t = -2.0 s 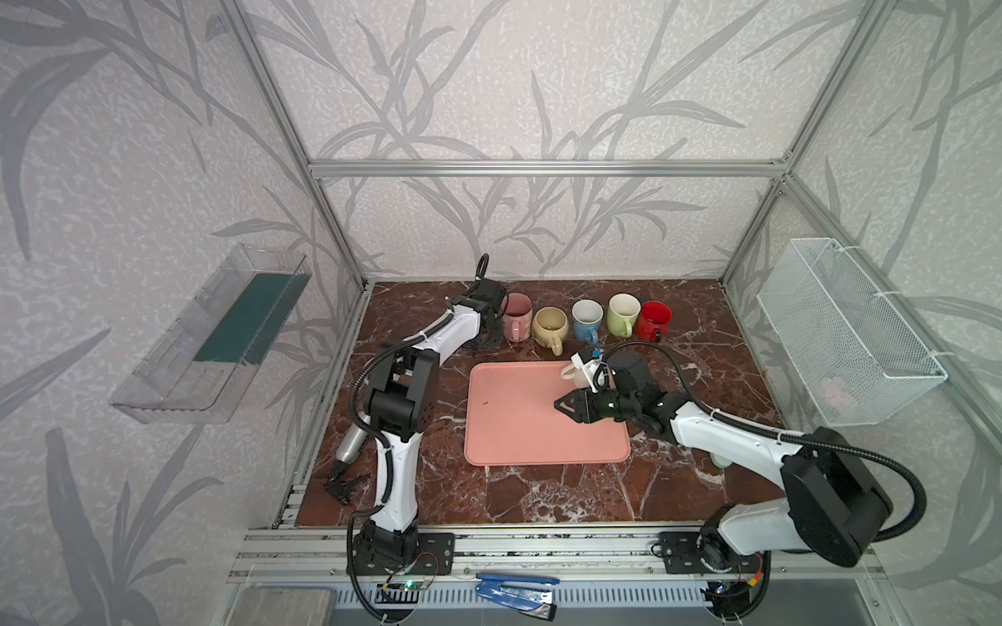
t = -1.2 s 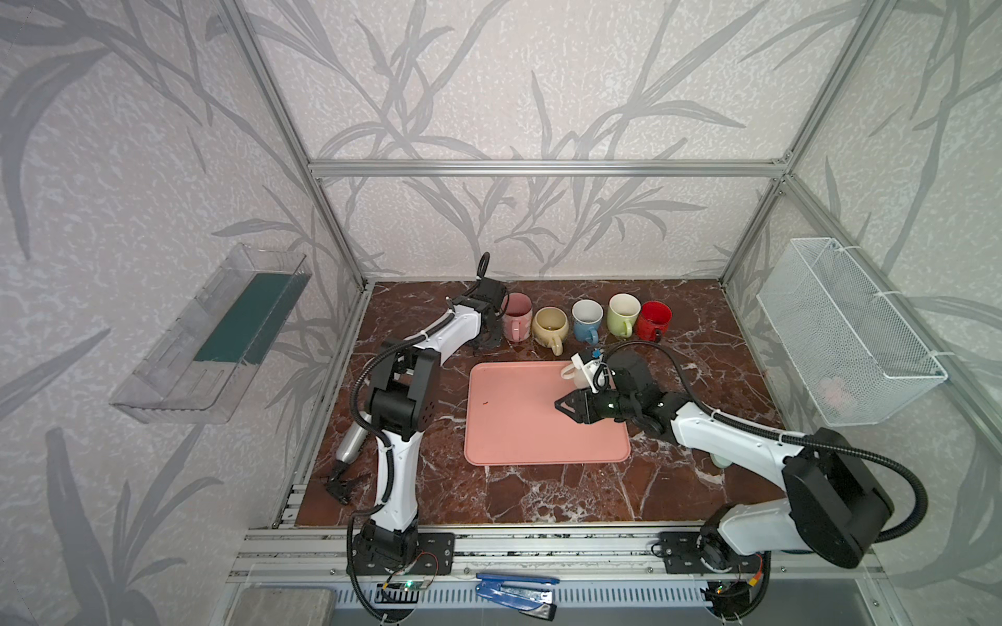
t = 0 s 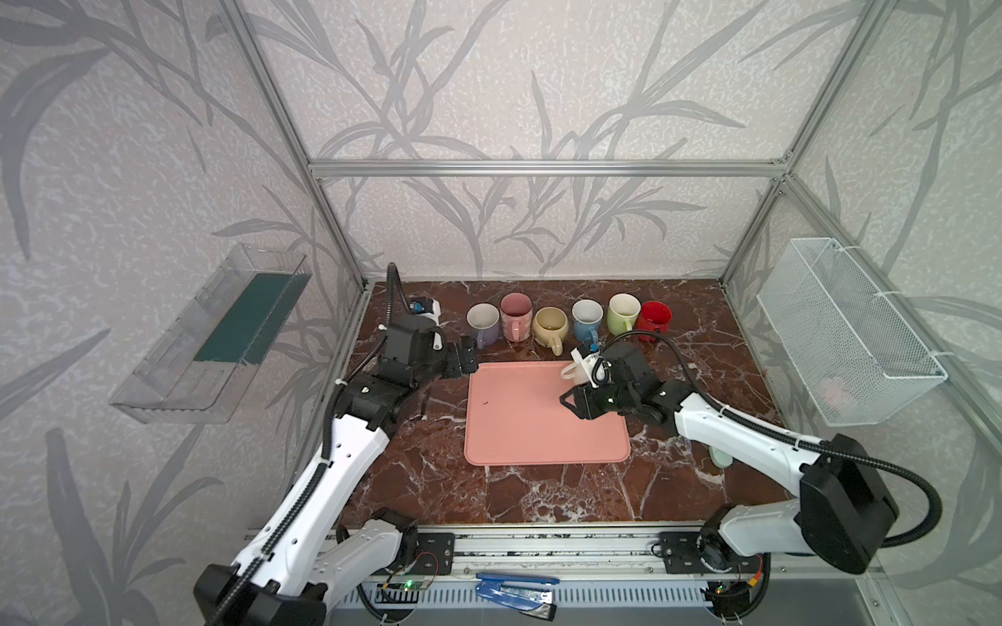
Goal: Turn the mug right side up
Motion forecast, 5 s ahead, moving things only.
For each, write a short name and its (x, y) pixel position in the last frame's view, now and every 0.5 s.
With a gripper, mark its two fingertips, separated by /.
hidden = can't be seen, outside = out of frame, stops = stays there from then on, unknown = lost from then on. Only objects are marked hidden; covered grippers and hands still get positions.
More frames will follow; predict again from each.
white mug: (587, 374) (587, 374) (587, 374) (587, 374) (577, 379) (561, 388) stops
robot's left gripper: (434, 348)/(476, 343) (435, 382)/(476, 379) (441, 387)/(481, 388) (441, 387)/(481, 388) (442, 388)/(482, 388) (443, 389)/(482, 389) (453, 385)/(488, 384) (491, 363)/(505, 362) (537, 365)/(538, 365) (540, 394)/(541, 395) (568, 415)/(569, 415)
robot's right gripper: (560, 401)/(574, 395) (566, 377)/(586, 370) (579, 355)/(602, 352) (578, 352)/(601, 350) (567, 361)/(589, 358) (549, 372)/(571, 367) (555, 364)/(577, 358) (592, 383)/(615, 378) (592, 408)/(614, 405) (581, 409)/(601, 408) (574, 393)/(595, 393)

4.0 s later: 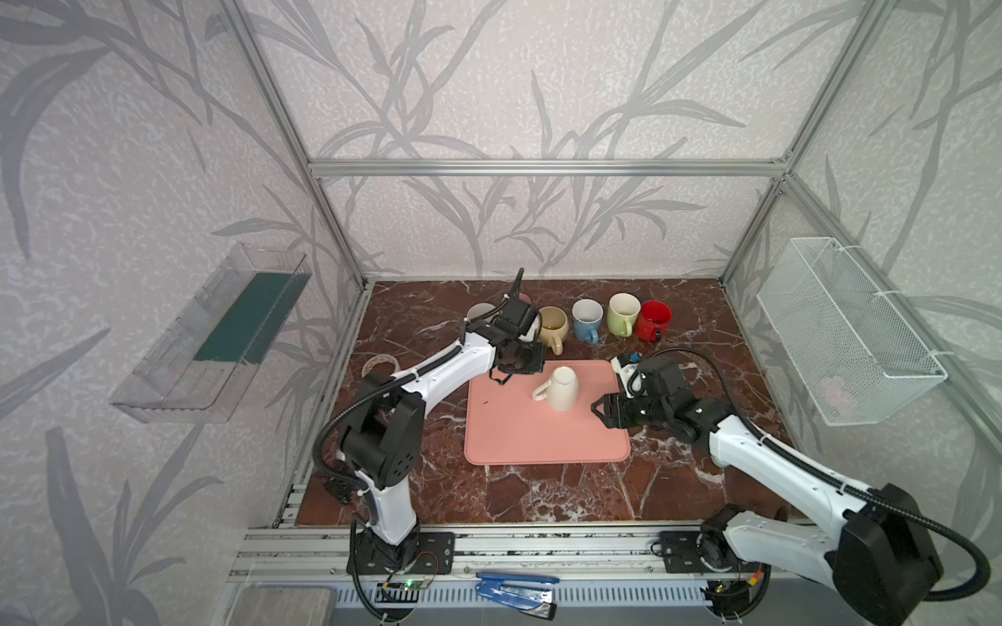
white mug: (561, 388) (561, 388) (562, 387) (562, 387) (562, 386) (562, 383) (561, 383) (561, 382) (559, 376) (557, 365) (555, 357)
robot's left gripper: (537, 365)/(538, 365) (540, 394)/(541, 394) (568, 415)/(569, 415) (565, 410)/(566, 411) (510, 391)/(535, 397) (474, 401)/(507, 407) (469, 418)/(502, 422) (471, 416)/(503, 421) (471, 417)/(503, 421) (482, 415)/(511, 419) (515, 406)/(530, 408)
robot's right gripper: (592, 408)/(614, 405) (581, 409)/(601, 408) (574, 393)/(595, 393) (585, 389)/(604, 387) (573, 394)/(593, 387) (561, 400)/(579, 393) (565, 397)/(575, 393) (571, 395)/(575, 393) (572, 397)/(577, 394) (569, 387)/(573, 385) (562, 377)/(565, 376)

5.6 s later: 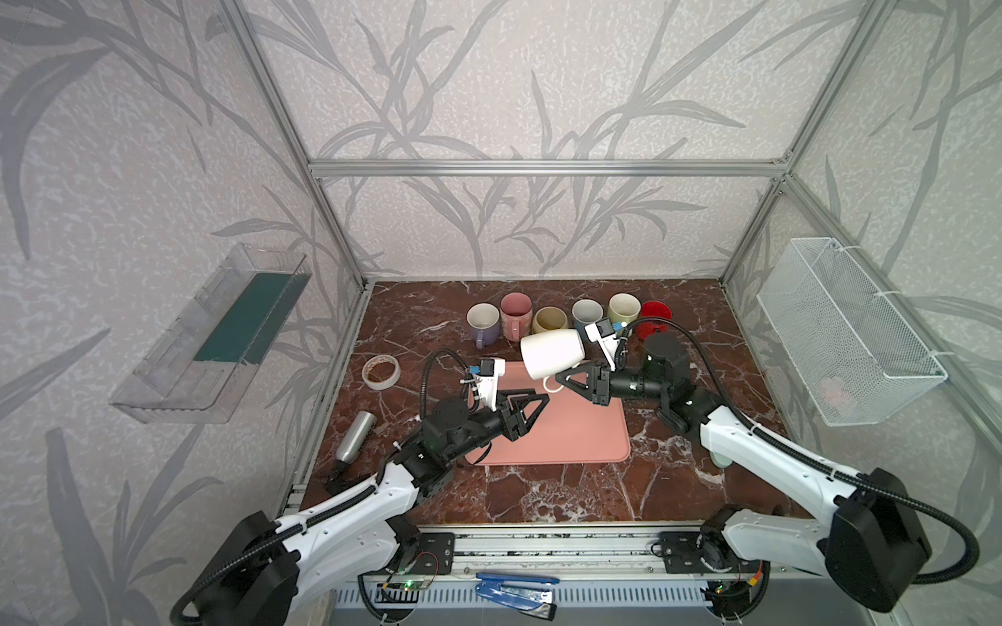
white mug: (551, 355) (550, 356) (550, 356) (550, 357) (551, 358) (551, 359) (551, 359) (551, 360) (551, 361) (536, 358) (499, 348)
robot's left gripper: (535, 393)/(548, 398) (540, 391)/(551, 397) (544, 384)/(552, 389) (550, 385)/(553, 387) (550, 385)/(551, 386) (548, 386)/(550, 387) (548, 387)/(550, 387) (554, 389)/(558, 393) (555, 390)/(557, 392) (550, 390)/(552, 392) (520, 387)/(523, 387)

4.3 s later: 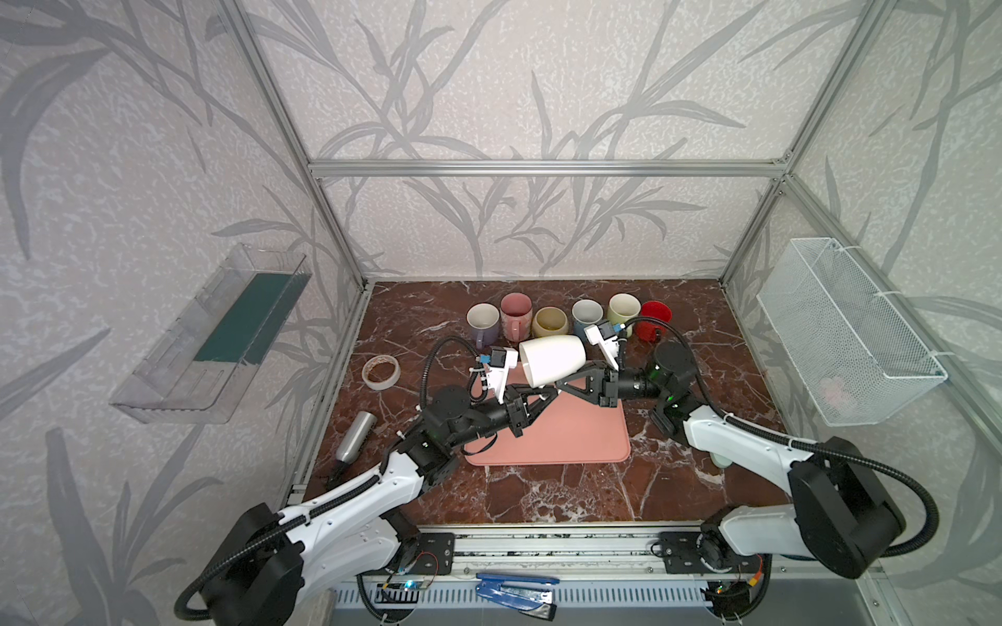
white mug: (551, 362) (514, 352) (476, 342) (445, 332) (424, 320) (434, 318) (446, 316) (449, 321) stops
robot's left gripper: (555, 390)/(556, 392) (533, 384)/(536, 385) (491, 375)/(495, 375) (442, 363)/(446, 362) (426, 352)/(430, 351) (436, 340)/(439, 339) (449, 338)/(452, 337) (451, 341)/(454, 340) (452, 345)/(456, 344) (449, 344)/(458, 344) (441, 332)/(462, 332)
robot's right gripper: (556, 384)/(555, 383) (552, 393)/(553, 386) (560, 395)/(570, 387) (572, 400)/(589, 394) (577, 407)/(595, 400) stops

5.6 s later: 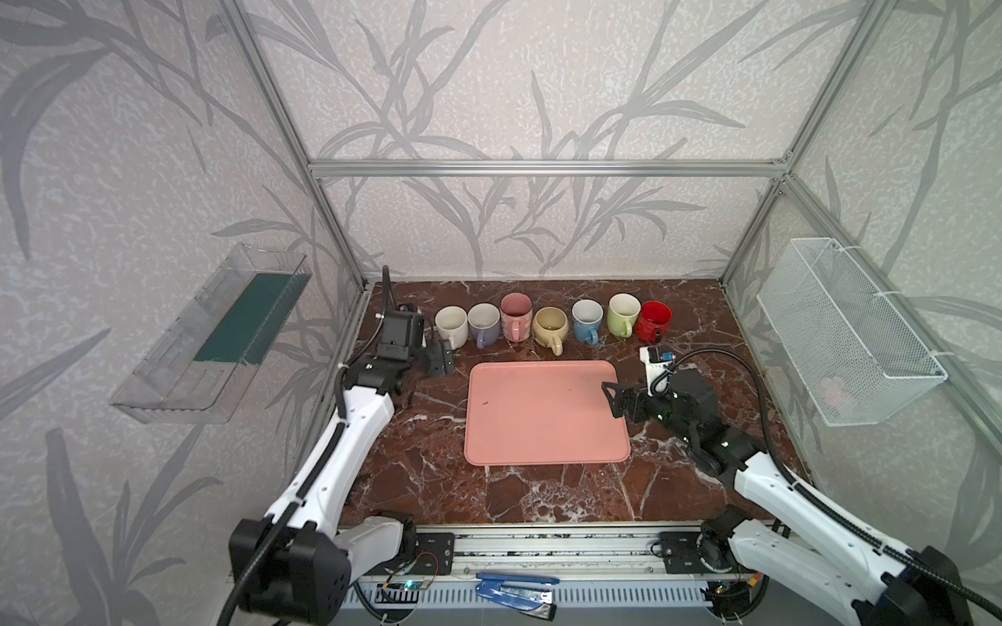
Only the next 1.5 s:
robot's left gripper: (410, 359)/(449, 352) (395, 377)/(437, 372) (398, 366)/(438, 362) (396, 368)/(434, 364)
robot's right gripper: (604, 384)/(638, 378) (647, 371)/(689, 372) (653, 370)/(695, 371) (647, 375)/(687, 372)

